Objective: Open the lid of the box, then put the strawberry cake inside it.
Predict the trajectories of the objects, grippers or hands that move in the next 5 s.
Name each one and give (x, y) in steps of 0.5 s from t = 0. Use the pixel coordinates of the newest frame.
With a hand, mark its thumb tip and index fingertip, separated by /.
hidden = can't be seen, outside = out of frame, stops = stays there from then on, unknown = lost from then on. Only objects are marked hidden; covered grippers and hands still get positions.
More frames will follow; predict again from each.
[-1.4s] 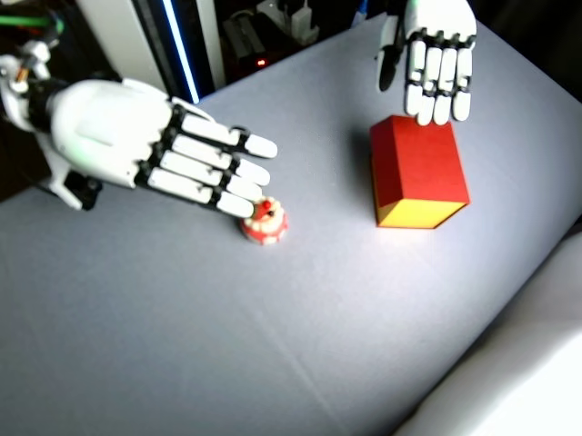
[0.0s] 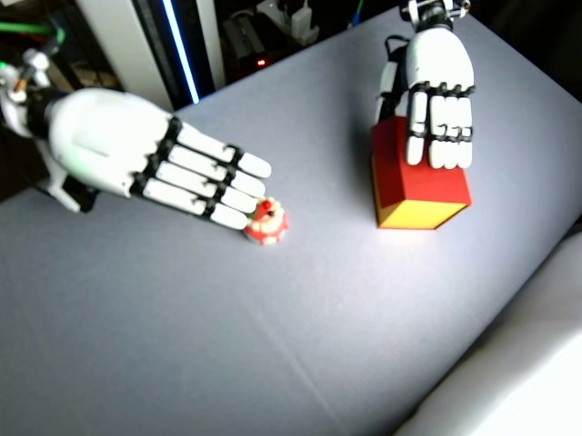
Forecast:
red and yellow lidded box: (418, 175) (431, 176) (444, 177) (457, 177) (431, 192) stops
strawberry cake: (265, 221) (265, 221) (265, 221) (265, 221) (265, 221) (265, 221) hidden hidden (356, 177) (390, 178) (423, 179)
left robot hand: (201, 139)/(268, 171) (198, 142)/(266, 173) (195, 146)/(265, 176) (193, 149)/(263, 179) (195, 148)/(262, 179) (236, 165)/(291, 180) (264, 200)/(300, 216) (286, 192)/(301, 199) (378, 159)/(393, 165) (413, 161)/(429, 166) (449, 163)/(466, 166)
right robot hand: (380, 125)/(414, 162) (420, 116)/(469, 144) (461, 107)/(525, 125) (501, 98)/(580, 107) (497, 105)/(578, 112) (426, 84)/(467, 103) (411, 62)/(443, 83) (403, 60)/(432, 84) (395, 68)/(420, 94) (391, 71)/(414, 96) (386, 74)/(409, 98)

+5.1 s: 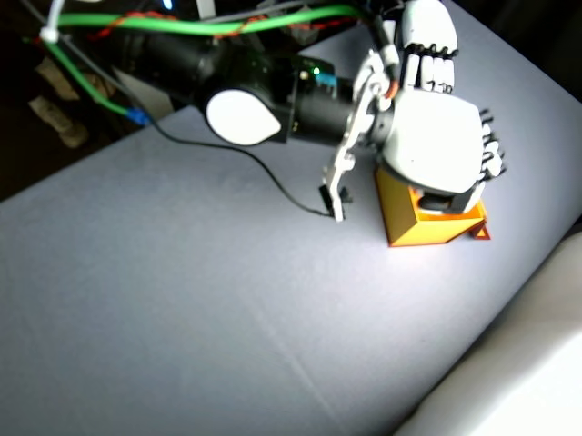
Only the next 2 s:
strawberry cake: (429, 179) (422, 188) (424, 203) stops
left robot hand: (456, 163)/(473, 166) (469, 158)/(532, 148) (467, 121)/(527, 114) (322, 108)/(387, 114) (206, 97)/(275, 114)
right robot hand: (386, 74)/(407, 98) (385, 74)/(407, 100) (382, 62)/(412, 87) (397, 34)/(452, 49) (408, 12)/(484, 19)

